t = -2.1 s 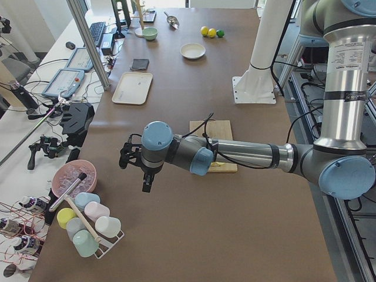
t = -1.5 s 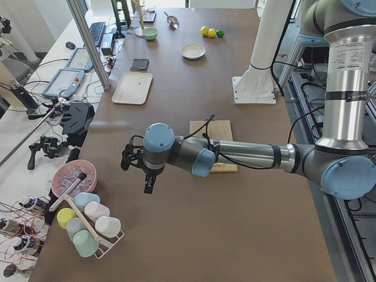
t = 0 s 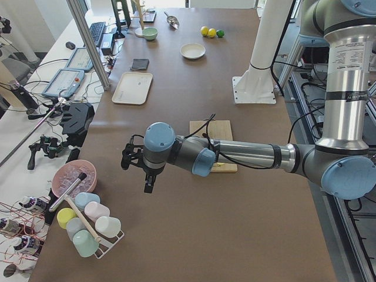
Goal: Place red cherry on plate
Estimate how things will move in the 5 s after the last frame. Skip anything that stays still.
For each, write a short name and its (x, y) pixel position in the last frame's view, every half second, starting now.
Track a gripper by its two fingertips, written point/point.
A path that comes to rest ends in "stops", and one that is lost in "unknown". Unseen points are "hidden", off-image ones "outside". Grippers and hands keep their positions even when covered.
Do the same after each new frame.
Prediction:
cream round plate: (193, 51) (193, 51) (193, 51) (193, 51) (193, 51) (193, 51) (193, 51) (192, 51) (188, 51) (184, 50) (183, 58)
robot's left gripper: (148, 189)/(153, 168) (147, 185)/(152, 164) (143, 181)/(149, 161) (138, 181)/(145, 161) (138, 181)/(145, 161) (137, 179)/(144, 159) (136, 178)/(143, 158) (136, 178)/(143, 158) (135, 177)/(142, 157) (135, 178)/(143, 158) (136, 180)/(143, 160)
robot's right gripper: (187, 5)/(186, 0) (186, 5)/(185, 1) (184, 9)/(181, 5) (182, 23)/(178, 19) (185, 40)/(182, 36) (189, 47)/(186, 43) (189, 49)/(187, 46) (188, 48)/(188, 47) (186, 43)/(186, 43) (180, 45)/(180, 45) (180, 65)/(180, 65)

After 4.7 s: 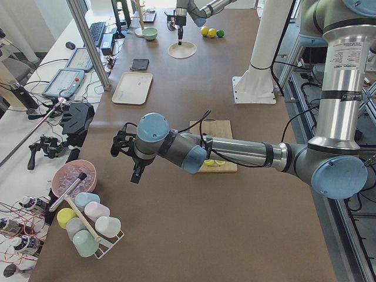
cream round plate: (182, 50) (184, 63) (185, 76) (186, 87) stops
robot's left gripper: (136, 179)/(143, 159) (136, 181)/(143, 160) (136, 181)/(143, 160) (136, 181)/(143, 160) (136, 180)/(143, 159) (133, 168)/(141, 148) (147, 150)/(153, 132) (173, 144)/(181, 129) (188, 140)/(198, 128) (199, 135)/(210, 125) (201, 138)/(212, 129)
robot's right gripper: (179, 52)/(179, 52) (182, 72)/(182, 72) (184, 79)/(184, 79) (185, 81)/(185, 80) (185, 81)/(185, 79) (176, 66)/(177, 63) (166, 40)/(167, 38) (167, 27)/(167, 25) (169, 23)/(169, 20) (169, 20)/(170, 17) (170, 20)/(171, 17)

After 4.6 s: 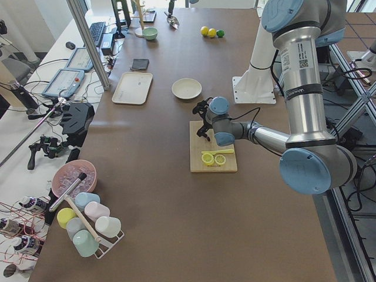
dark red cherry: (209, 139) (209, 139) (209, 139) (209, 139) (209, 139) (208, 138) (201, 133) (190, 117) (179, 92) (184, 90) (189, 89)
robot's left gripper: (200, 135)/(211, 125) (201, 139)/(212, 130) (201, 144)/(211, 135) (203, 143)/(210, 137) (204, 142)/(209, 138) (208, 140)/(209, 138) (201, 131)/(202, 130) (183, 105)/(184, 104) (183, 87)/(184, 86) (192, 82)/(193, 81) (192, 83)/(193, 82)

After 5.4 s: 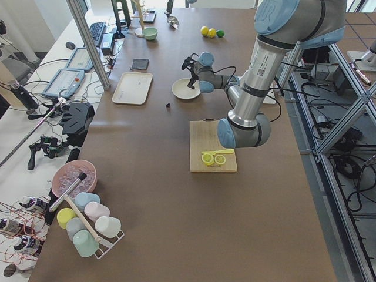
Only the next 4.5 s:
robot's left gripper: (189, 87)/(194, 79) (187, 87)/(194, 76) (176, 94)/(183, 84) (150, 114)/(159, 103) (133, 150)/(142, 136) (143, 208)/(150, 187) (149, 217)/(153, 193) (156, 204)/(159, 181) (158, 197)/(161, 175) (157, 195)/(160, 173)
robot's right gripper: (168, 19)/(169, 16) (167, 19)/(169, 16) (169, 19)/(170, 16) (174, 16)/(174, 11) (180, 14)/(179, 9) (182, 9)/(181, 5) (184, 8)/(183, 3) stops

